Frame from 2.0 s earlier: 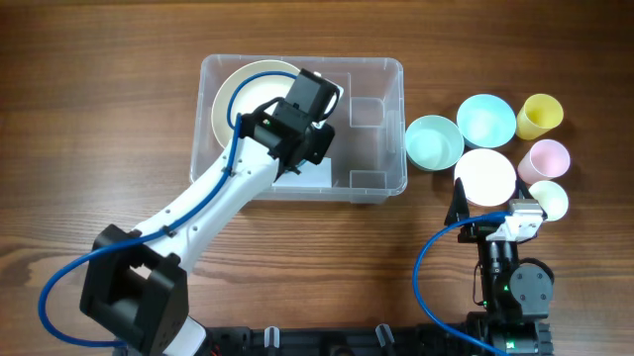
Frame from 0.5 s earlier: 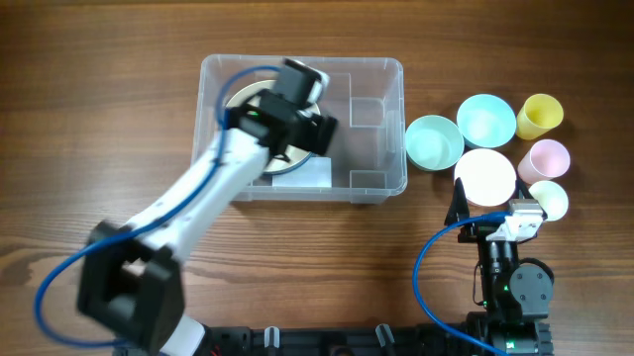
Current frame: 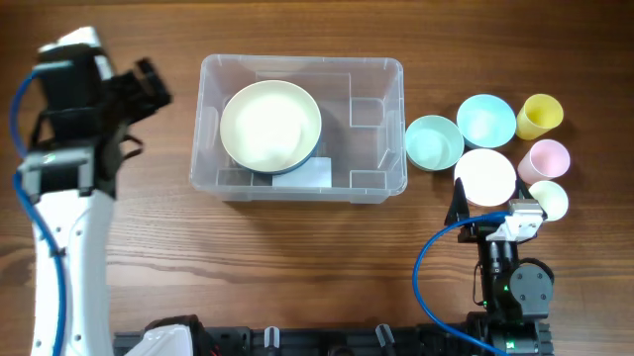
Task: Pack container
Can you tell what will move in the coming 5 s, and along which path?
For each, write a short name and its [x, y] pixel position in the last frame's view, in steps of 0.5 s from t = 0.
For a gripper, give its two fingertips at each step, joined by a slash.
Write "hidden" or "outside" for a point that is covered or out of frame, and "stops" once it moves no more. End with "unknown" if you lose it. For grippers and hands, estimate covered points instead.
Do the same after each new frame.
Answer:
robot's left gripper: [93, 97]/[147, 71] [71, 115]/[122, 83] stops
robot's right gripper: [460, 180]/[515, 181] [460, 180]/[515, 181] [460, 180]/[515, 181] [459, 180]/[512, 180] [481, 175]/[539, 179] [447, 168]/[498, 175] [441, 174]/[482, 173] [443, 181]/[474, 180] [448, 177]/[472, 175] [454, 175]/[465, 174] [455, 183]/[461, 183]

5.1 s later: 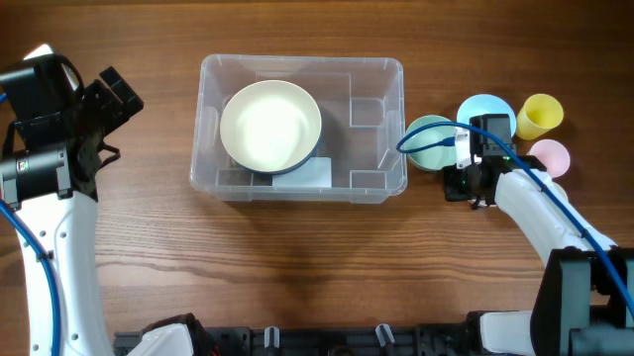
pink bowl: [487, 178] [490, 182] [475, 153] [457, 116] [399, 103] [355, 93] [362, 97] [359, 102] [357, 101] [358, 100] [353, 110]
robot's right gripper: [456, 183]/[459, 183] [461, 185]/[461, 185] [467, 163]/[467, 163] [421, 136]/[421, 135] [350, 129]/[351, 128] [339, 119]/[339, 119] [356, 129]/[356, 128] [348, 135]/[349, 135] [353, 130]/[353, 130] [352, 129]/[353, 129] [344, 143]/[356, 112]

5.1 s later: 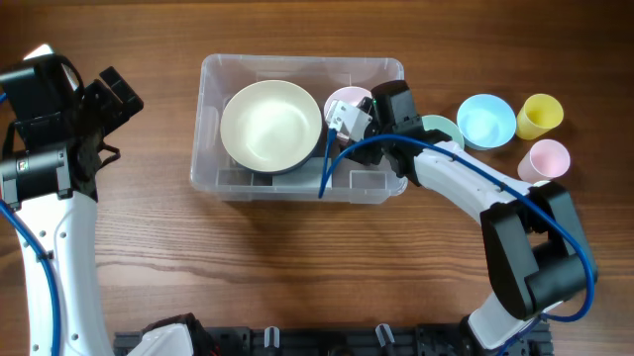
green bowl: [434, 142] [434, 142] [434, 142] [434, 142] [434, 142] [434, 142] [434, 142] [434, 142] [436, 143] [444, 135] [444, 118]
robot's right gripper: [342, 142]/[356, 110] [365, 129]/[396, 91] [406, 159]/[449, 134] [413, 149]/[461, 135] [448, 144]/[501, 144] [452, 147]/[484, 171] [449, 151]/[469, 174] [444, 157]/[453, 169] [448, 164]/[448, 165] [459, 154]/[459, 155] [475, 126]/[476, 127]

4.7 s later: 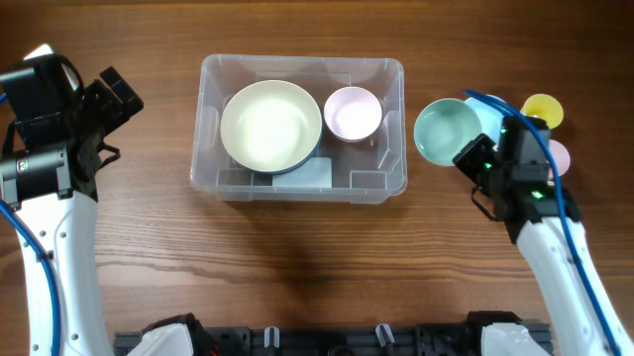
green bowl: [448, 132] [423, 112] [379, 100] [359, 101] [359, 106] [361, 110] stops
clear plastic container: [299, 129] [299, 129] [299, 129] [299, 129] [302, 129] [309, 129] stops
robot's right gripper: [471, 148]/[471, 149] [456, 109]/[457, 109] [396, 91]/[396, 91] [390, 98]/[391, 98] [385, 99]/[385, 99] [362, 97]/[396, 97] [389, 84]/[432, 87] [446, 117]/[500, 135] [466, 124]/[497, 148] [469, 131]/[488, 156] [472, 126]/[482, 150]

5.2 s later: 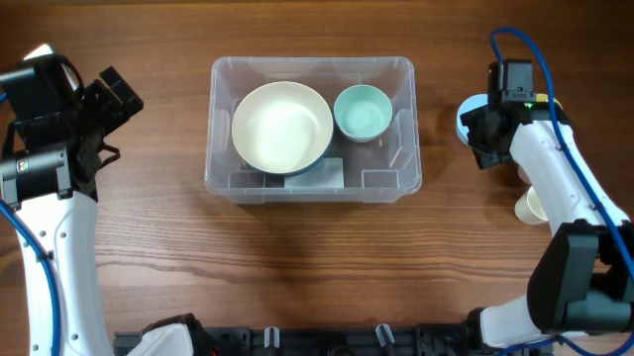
light blue bowl: [486, 122] [486, 122] [486, 122] [471, 122] [468, 96] [441, 74] [381, 88] [361, 98] [361, 105] [364, 109] [365, 109]
robot's right gripper: [473, 126]/[484, 153] [476, 133]/[485, 159] [474, 141]/[478, 154] [477, 146]/[477, 146] [482, 133]/[482, 134] [473, 71]/[474, 71] [410, 85]/[411, 85] [388, 92]/[388, 92] [390, 98]/[390, 98] [369, 98]/[406, 95] [370, 134]/[372, 133]

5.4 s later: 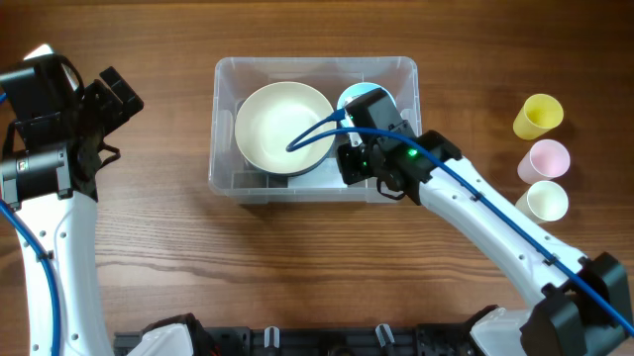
robot's right gripper: [346, 155]/[347, 155] [325, 172]/[326, 172] [321, 180]/[321, 180] [319, 183]/[319, 183] [310, 186]/[316, 181] [364, 142]/[364, 142] [408, 108]/[408, 108] [440, 100]/[441, 100] [427, 98]/[427, 98] [422, 95]/[422, 95] [438, 99]/[438, 99]

